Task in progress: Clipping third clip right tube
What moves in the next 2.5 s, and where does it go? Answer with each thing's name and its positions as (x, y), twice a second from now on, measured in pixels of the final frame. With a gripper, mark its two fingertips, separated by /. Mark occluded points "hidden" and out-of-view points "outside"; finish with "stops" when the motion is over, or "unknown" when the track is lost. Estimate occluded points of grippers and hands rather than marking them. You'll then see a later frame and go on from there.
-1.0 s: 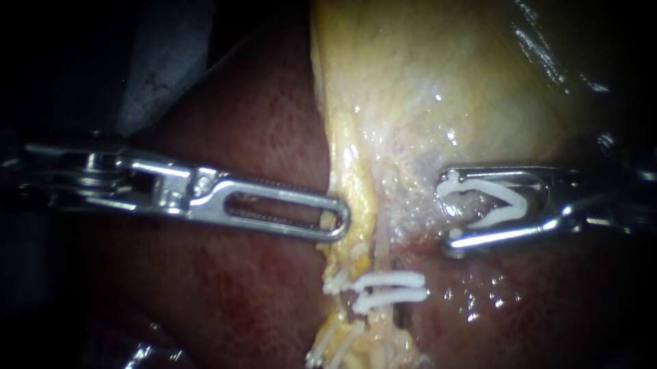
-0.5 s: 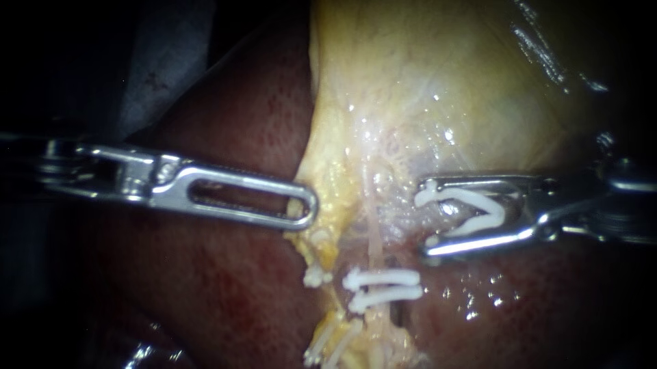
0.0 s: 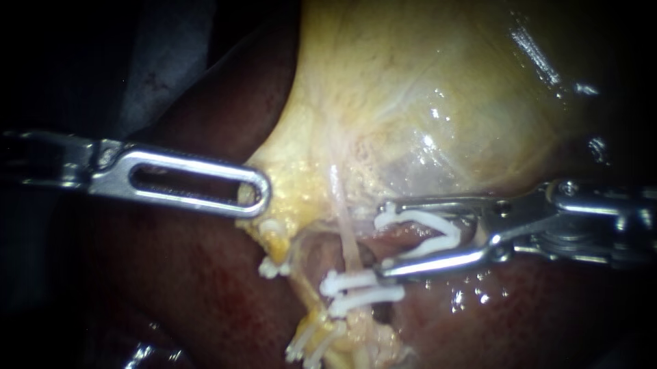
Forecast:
white surgical clip: (419, 235) (389, 232) (361, 240) (356, 241) (358, 233) (360, 224)
right gripper: (378, 208)/(379, 273) (351, 203)/(350, 265) (329, 212)/(322, 272) (322, 213)/(314, 272) (321, 211)/(317, 258) (319, 216)/(317, 237)

